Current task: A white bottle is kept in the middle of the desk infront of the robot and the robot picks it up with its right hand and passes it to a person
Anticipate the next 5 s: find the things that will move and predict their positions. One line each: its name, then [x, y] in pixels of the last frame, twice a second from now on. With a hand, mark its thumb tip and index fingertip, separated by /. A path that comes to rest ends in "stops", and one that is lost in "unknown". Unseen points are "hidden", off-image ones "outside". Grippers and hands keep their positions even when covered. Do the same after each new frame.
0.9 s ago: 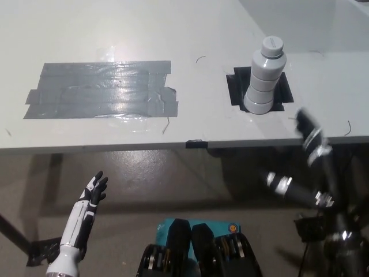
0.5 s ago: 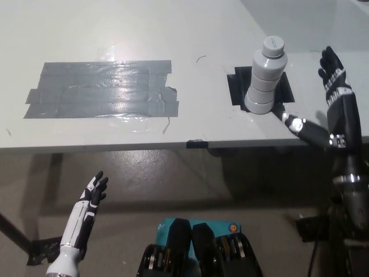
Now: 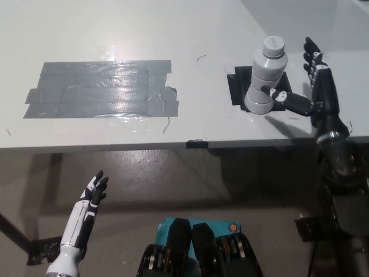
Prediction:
white bottle: [265, 76] [265, 76] [265, 76] [274, 65] [277, 53] [254, 40] [209, 56] [210, 59] [205, 42] [191, 2] hidden
left robot hand: [102, 171]/[107, 178] [103, 170]/[108, 177] [104, 168]/[109, 175] [106, 164]/[111, 170] [107, 162]/[112, 168] [107, 160]/[112, 167] [108, 160]/[113, 166] [110, 157]/[115, 164] [112, 154]/[116, 161] stops
right robot hand: [262, 88]/[307, 38] [248, 94]/[289, 54] [246, 99]/[272, 66] [255, 79]/[270, 63] [258, 64]/[271, 52] [235, 51]/[248, 38] [195, 72]/[205, 55] [196, 75]/[205, 58] [192, 68]/[204, 46] [186, 71]/[210, 30] [202, 91]/[230, 38]
human hand: outside outside outside outside outside outside [191, 18]/[180, 26] [216, 30]/[193, 46] [215, 24]/[199, 25] outside outside

